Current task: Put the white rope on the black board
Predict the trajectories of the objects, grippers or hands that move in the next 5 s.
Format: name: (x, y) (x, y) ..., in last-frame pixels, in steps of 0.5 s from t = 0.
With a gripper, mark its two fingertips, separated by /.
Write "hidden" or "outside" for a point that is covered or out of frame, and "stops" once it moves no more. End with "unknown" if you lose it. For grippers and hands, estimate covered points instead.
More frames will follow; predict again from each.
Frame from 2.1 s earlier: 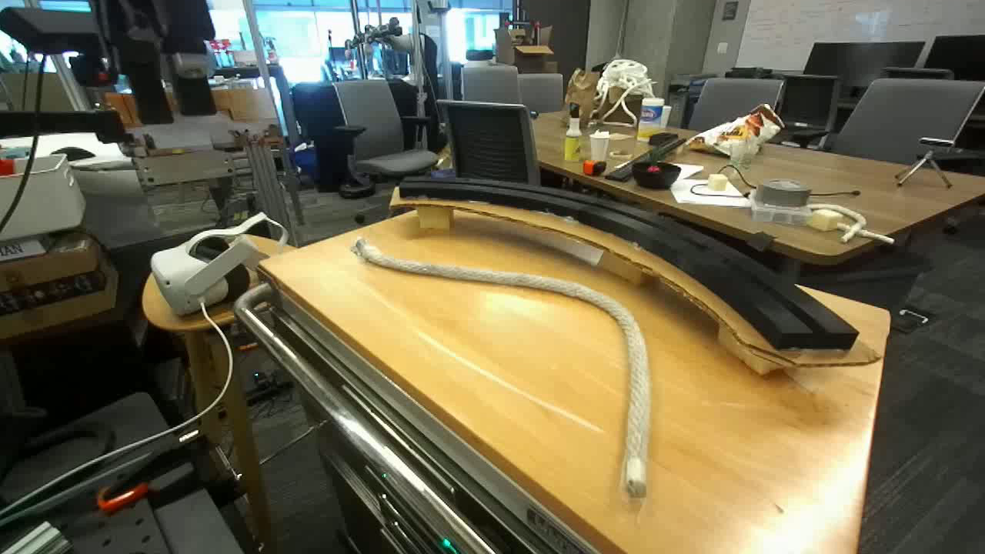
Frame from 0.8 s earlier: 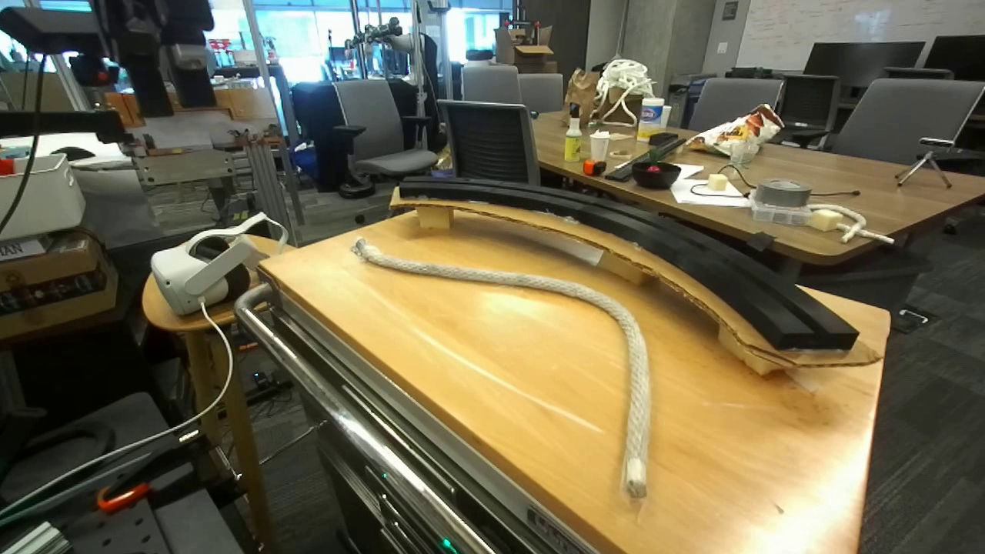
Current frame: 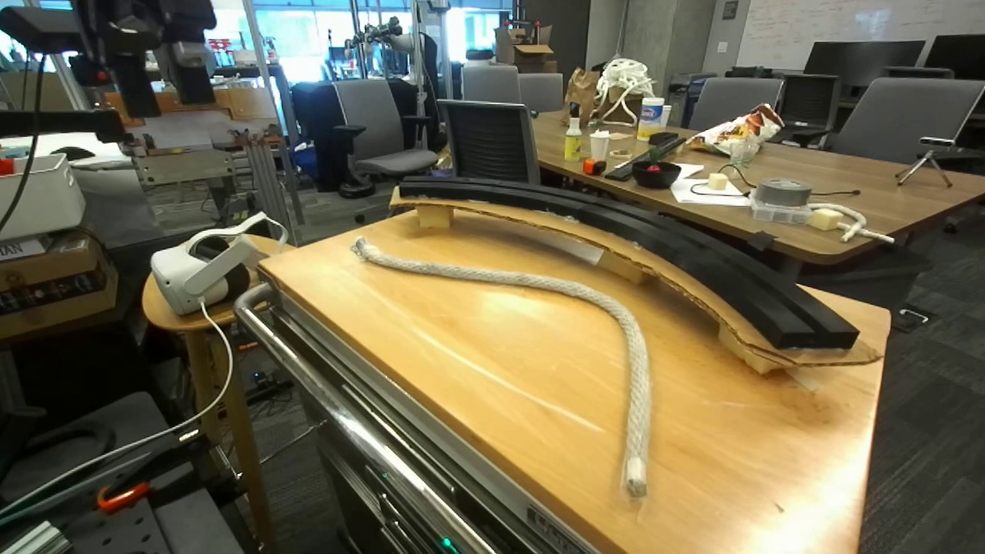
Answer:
gripper: (200, 103)/(150, 117) (168, 52)/(86, 78) (196, 41)/(109, 71) (229, 55)/(147, 87) (269, 25)/(185, 55) (302, 19)/(216, 39) (295, 35)/(206, 53) (332, 145)/(233, 147) (353, 166)/(258, 168) (460, 227)/(382, 239) (487, 241)/(422, 249)

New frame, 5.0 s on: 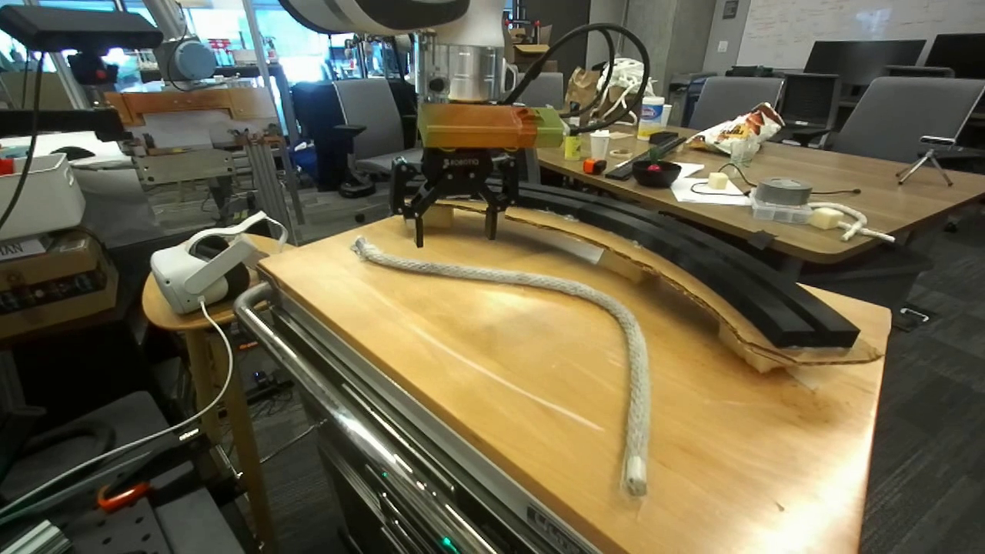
white rope: (573, 292) (573, 292) (573, 292) (573, 292) (573, 292) (573, 292) (572, 274) (571, 239) (570, 205) (574, 186) (581, 179)
gripper: (487, 241)/(422, 249) (526, 242)/(471, 268) (527, 245)/(474, 272) (546, 235)/(499, 263) (546, 268)/(503, 291) (544, 280)/(518, 294) (538, 285)/(533, 288) (538, 239)/(532, 243) (555, 180)/(549, 185) (562, 176)/(556, 181) (577, 162)/(572, 166)

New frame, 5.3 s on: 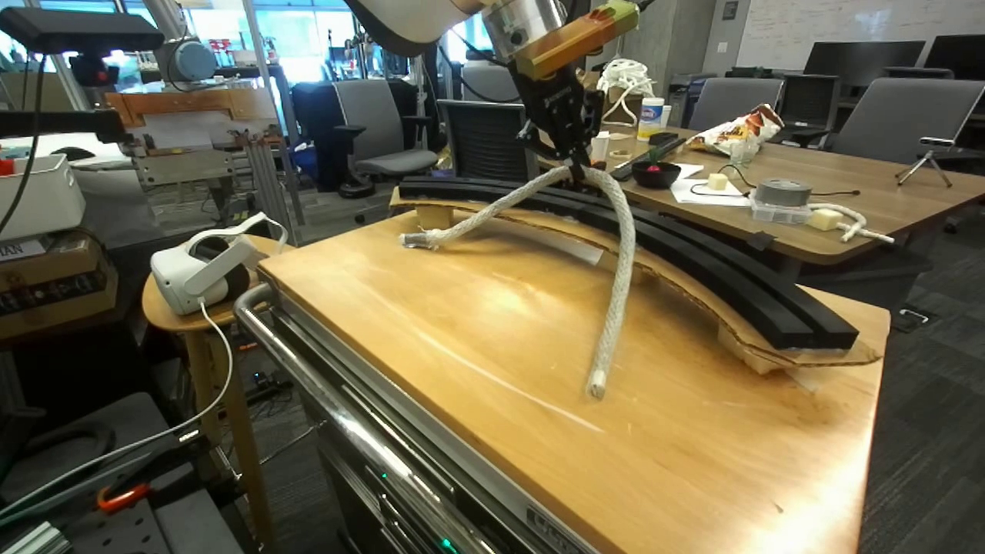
gripper: (588, 176)/(582, 180) (600, 190)/(594, 193) (591, 199)/(585, 202) (595, 196)/(577, 204) (622, 169)/(576, 188) (637, 150)/(565, 165) (567, 215)/(494, 213) (584, 239)/(509, 251) (587, 343)/(507, 342) (583, 354)/(502, 351) (605, 366)/(518, 360)

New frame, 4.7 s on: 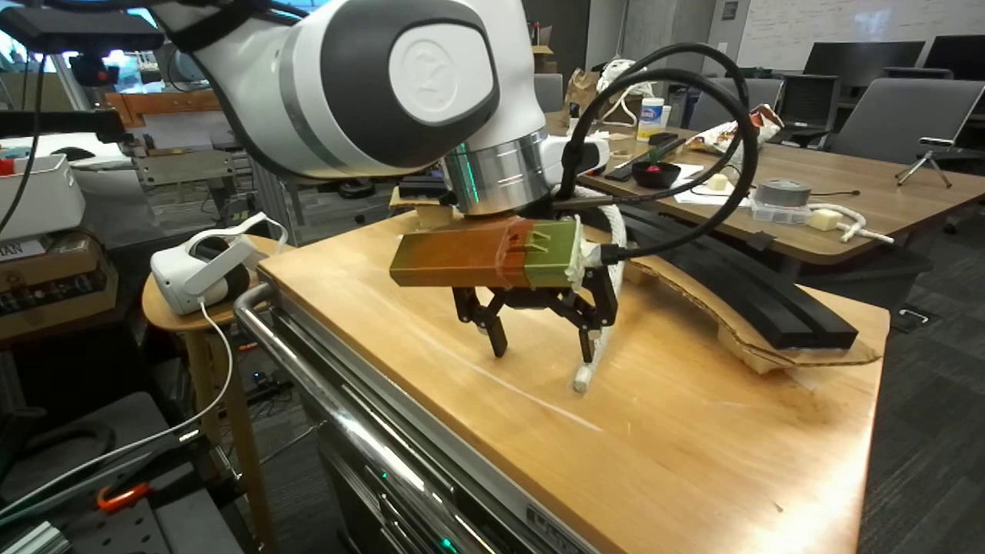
white rope: (579, 194) (579, 194) (579, 194) (579, 194) (576, 193) (572, 193) (571, 193) (585, 199) (593, 200) (600, 201) (605, 202)
gripper: (584, 356)/(503, 353) (620, 361)/(531, 356) (621, 365)/(556, 359) (609, 364)/(576, 360) (615, 358)/(592, 357) (627, 289)/(617, 290) (667, 234)/(655, 237) (739, 239)/(727, 242) (755, 268)/(745, 270) (774, 267)/(764, 269) (778, 276)/(763, 278)

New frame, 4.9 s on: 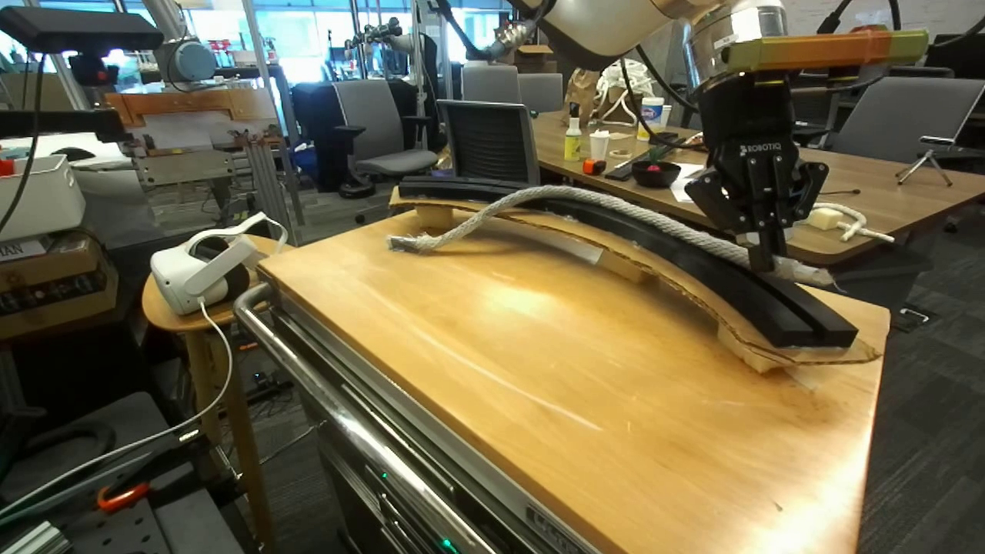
gripper: (778, 272)/(768, 274) (796, 274)/(745, 278) (818, 174)/(744, 193) (817, 123)/(752, 145) (796, 81)/(744, 116) (668, 48)/(636, 84) (561, 129)/(539, 161) (556, 146)/(536, 177) (525, 167)/(511, 203) (485, 178)/(477, 221) (453, 196)/(447, 237)

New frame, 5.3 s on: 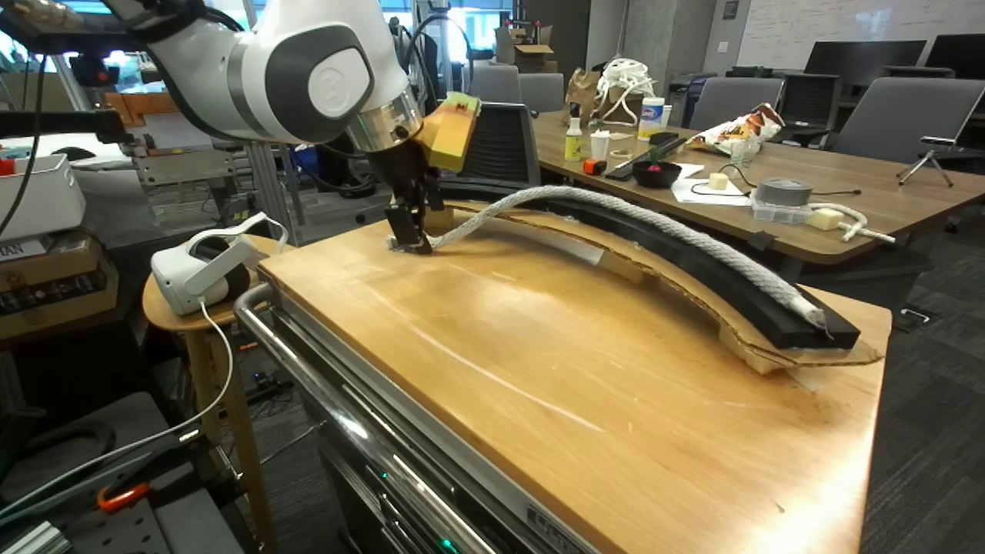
gripper: (435, 213)/(424, 252) (419, 227)/(406, 258) (427, 243)/(422, 252) (435, 240)/(433, 243) (442, 201)/(441, 204) (443, 184)/(443, 188) (444, 165)/(443, 168) (446, 160)/(445, 163) (449, 169)/(448, 173) (450, 174)/(449, 177) (450, 179)/(449, 182)

